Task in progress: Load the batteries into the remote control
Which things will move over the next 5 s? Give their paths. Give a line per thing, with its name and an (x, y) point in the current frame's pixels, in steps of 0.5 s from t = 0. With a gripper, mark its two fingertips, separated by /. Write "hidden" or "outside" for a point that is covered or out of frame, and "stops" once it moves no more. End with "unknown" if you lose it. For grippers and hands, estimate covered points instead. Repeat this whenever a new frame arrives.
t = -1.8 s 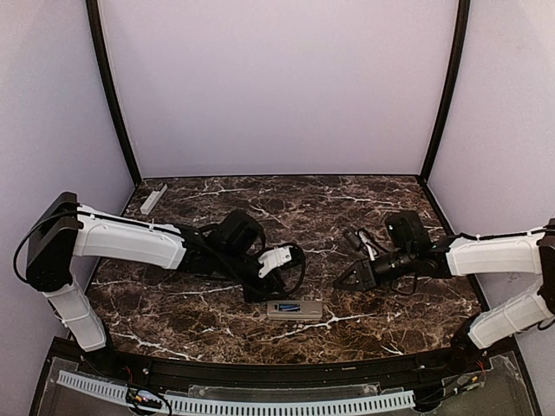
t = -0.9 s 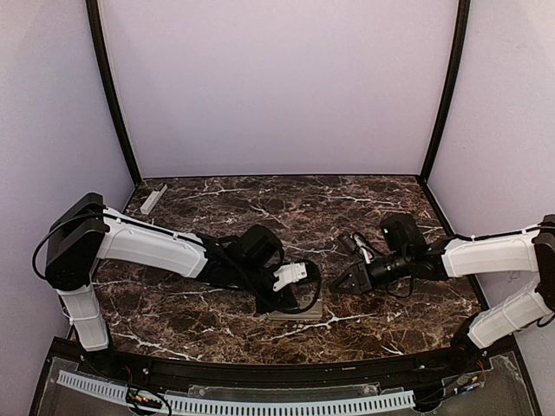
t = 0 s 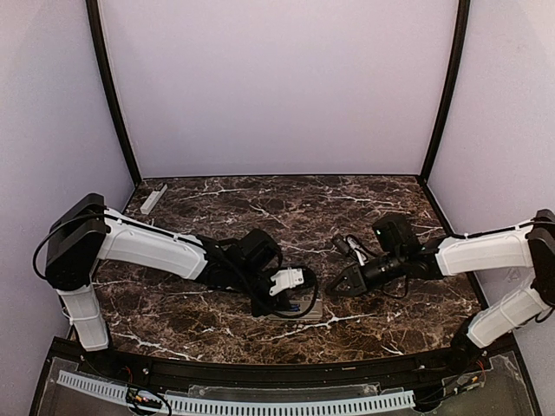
grey remote control: (294, 309) (294, 309) (294, 309) (300, 303) (314, 294) (318, 293) stops
blue battery: (290, 307) (290, 307) (290, 306) (293, 303) (308, 295) (313, 293) stops
left gripper: (290, 308)/(284, 312) (281, 306)/(278, 315) (273, 303)/(277, 320) (277, 299)/(284, 318) (292, 296)/(303, 313) (298, 296)/(308, 312) stops
right gripper: (326, 289)/(327, 292) (318, 298)/(319, 300) (316, 300)/(318, 303) (325, 291)/(325, 294) (327, 282)/(329, 285) (324, 280)/(326, 283) (321, 282)/(323, 285) (321, 282)/(323, 284) (321, 279)/(323, 282) (322, 280)/(323, 283) (323, 284)/(325, 286)

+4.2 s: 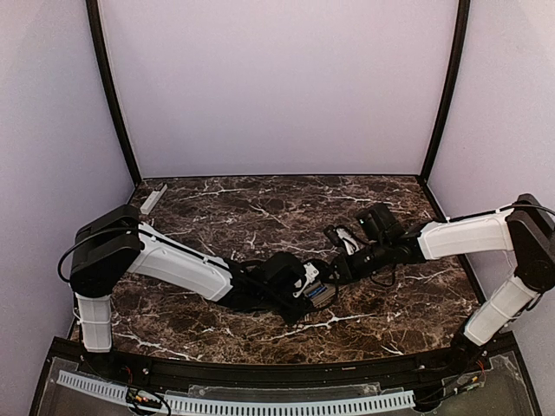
left gripper: (301, 296)/(311, 311) (301, 296)/(312, 311) (302, 296)/(312, 311) (302, 296)/(312, 311) (303, 294)/(313, 309) (314, 286)/(314, 294) (318, 289)/(314, 293) (317, 299)/(313, 302) (318, 298)/(315, 301) (320, 296)/(315, 300) (323, 289)/(312, 298)
right gripper: (321, 278)/(323, 281) (322, 281)/(324, 284) (323, 285)/(325, 287) (324, 282)/(326, 286) (326, 279)/(327, 283) (333, 275)/(335, 278) (339, 273)/(340, 276) (339, 274)/(341, 277) (339, 275)/(341, 278) (338, 273)/(340, 276) (337, 269)/(339, 275)

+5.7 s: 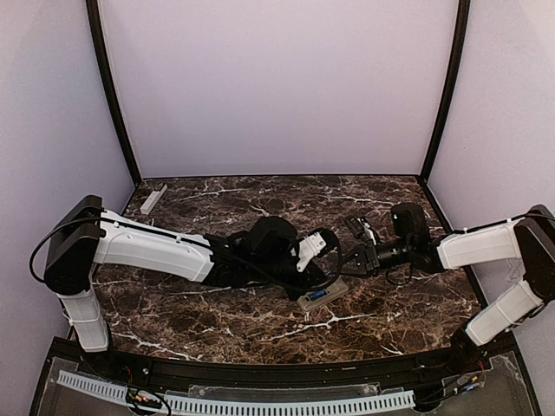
left gripper: (328, 279)/(309, 294) (312, 286)/(306, 299) (309, 286)/(302, 300) (309, 286)/(302, 300) (309, 286)/(302, 300) (309, 286)/(302, 300) (305, 291)/(302, 304) (301, 295)/(304, 309) (298, 296)/(307, 313) stops
right gripper: (336, 263)/(338, 273) (333, 275)/(336, 278) (328, 283)/(330, 285) (322, 287)/(324, 290) (320, 291)/(322, 293) (321, 291)/(322, 293) (323, 282)/(325, 285) (323, 282)/(325, 285) (323, 286)/(325, 289) (324, 288)/(326, 291) (325, 290)/(327, 293)

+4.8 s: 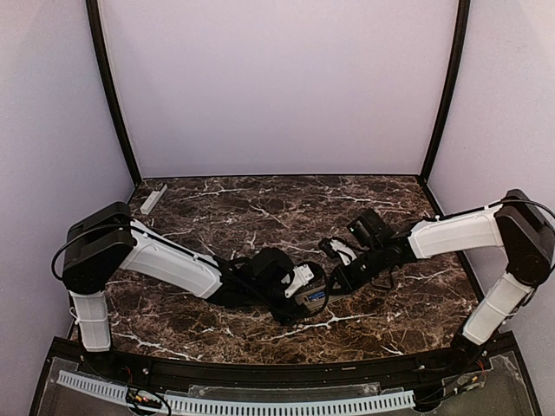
left gripper: (297, 296)/(309, 313) (298, 296)/(310, 313) (298, 296)/(310, 313) (298, 298)/(309, 315) (299, 297)/(307, 313) (313, 288)/(313, 297) (325, 283)/(320, 288) (321, 292)/(317, 296) (319, 298)/(316, 302) (319, 296)/(315, 300) (318, 294)/(315, 297)
right gripper: (325, 290)/(327, 293) (324, 290)/(326, 293) (323, 291)/(325, 294) (321, 291)/(323, 294) (318, 292)/(321, 294) (328, 284)/(330, 287) (338, 278)/(340, 280) (337, 282)/(339, 285) stops

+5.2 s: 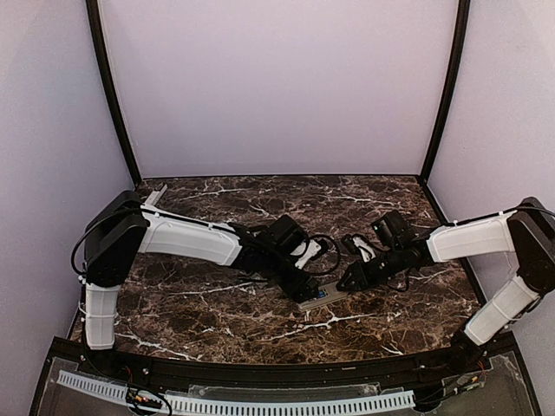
small grey battery cover: (259, 282) (259, 282) (259, 282) hidden hidden hidden hidden hidden hidden hidden (307, 202)
left gripper: (318, 293)/(315, 296) (316, 290)/(312, 294) (303, 286)/(299, 290) (274, 278)/(268, 284) (265, 282)/(258, 289) (270, 280)/(265, 286) (277, 274)/(272, 280) (275, 278)/(271, 283) (276, 277)/(272, 283) (295, 227)/(292, 230) (306, 201)/(305, 204)
right gripper: (336, 286)/(338, 289) (336, 287)/(338, 290) (335, 288)/(337, 291) (333, 290)/(335, 292) (335, 278)/(337, 282) (337, 276)/(338, 280) (337, 276)/(339, 280) (338, 275)/(339, 279) (338, 272)/(340, 274) (351, 218)/(343, 232) (338, 196)/(330, 227)

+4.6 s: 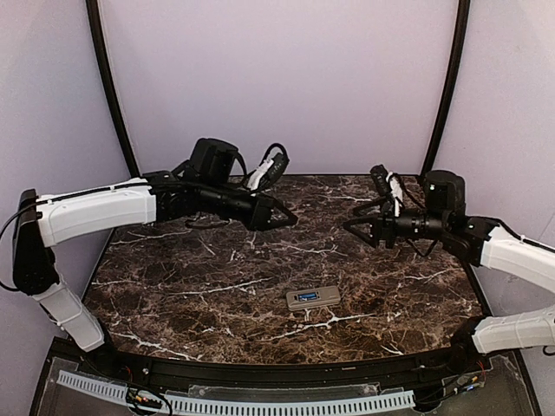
small grey battery cover: hidden (307, 202) (309, 203) (311, 204) (311, 207) (313, 218) (326, 222) hidden hidden hidden hidden
left gripper: (297, 218)/(296, 222) (307, 198)/(306, 201) (308, 199)/(308, 202) (310, 200)/(309, 204) (307, 199)/(306, 204) (284, 208)/(283, 218) (269, 292)/(265, 298) (284, 301)/(284, 315) (290, 298)/(286, 314) (274, 286)/(263, 303) (255, 277)/(244, 297)
right gripper: (353, 210)/(343, 225) (336, 194)/(328, 227) (326, 196)/(317, 223) (317, 197)/(307, 219) (313, 203)/(305, 217) (313, 218)/(309, 229) (327, 224)/(323, 231) (329, 231)/(327, 237) (329, 237)/(328, 242) (316, 252)/(315, 256) (301, 270)/(301, 274)

